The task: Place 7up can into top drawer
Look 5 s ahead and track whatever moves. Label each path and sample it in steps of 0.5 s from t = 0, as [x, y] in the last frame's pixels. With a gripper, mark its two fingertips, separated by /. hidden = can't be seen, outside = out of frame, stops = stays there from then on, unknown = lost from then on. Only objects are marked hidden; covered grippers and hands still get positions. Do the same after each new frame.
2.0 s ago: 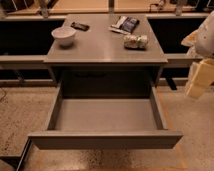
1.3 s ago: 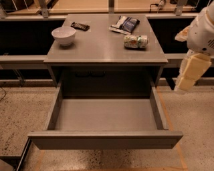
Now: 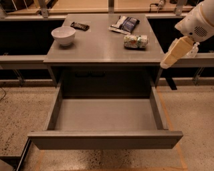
7up can: [136, 42] [136, 42] [136, 42] [136, 42] [136, 42] [136, 42] [136, 42] [133, 40] [131, 38] [132, 34] [141, 23]
robot gripper: [163, 66]/[164, 59] [154, 59]/[155, 52] [149, 54]/[151, 48] [146, 53]/[148, 46] [140, 52]/[143, 44] [134, 52]/[137, 42] [129, 53]/[133, 40] [129, 51]/[132, 40] [130, 47]/[132, 37] [132, 42]/[134, 32] [141, 32]/[143, 22]

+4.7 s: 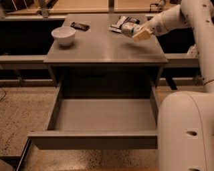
7up can: [133, 31] [145, 19] [155, 18] [158, 24] [153, 34] [150, 48] [146, 61] [141, 75] [135, 80] [130, 82] [123, 89]
robot gripper: [133, 39]/[135, 29] [145, 29]/[147, 18] [154, 30]/[155, 18] [158, 36]/[159, 24] [153, 44]/[154, 33] [150, 58]/[151, 46] [147, 71]/[148, 60] [142, 85]/[143, 73] [136, 89]/[138, 77] [131, 91]/[133, 79] [125, 97]/[127, 87]

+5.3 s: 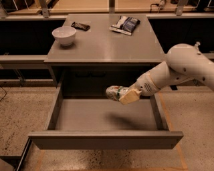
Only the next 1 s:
7up can: [119, 94] [116, 98] [114, 103]
robot gripper: [120, 102]/[122, 91] [117, 106]/[119, 96] [114, 110]/[116, 100]

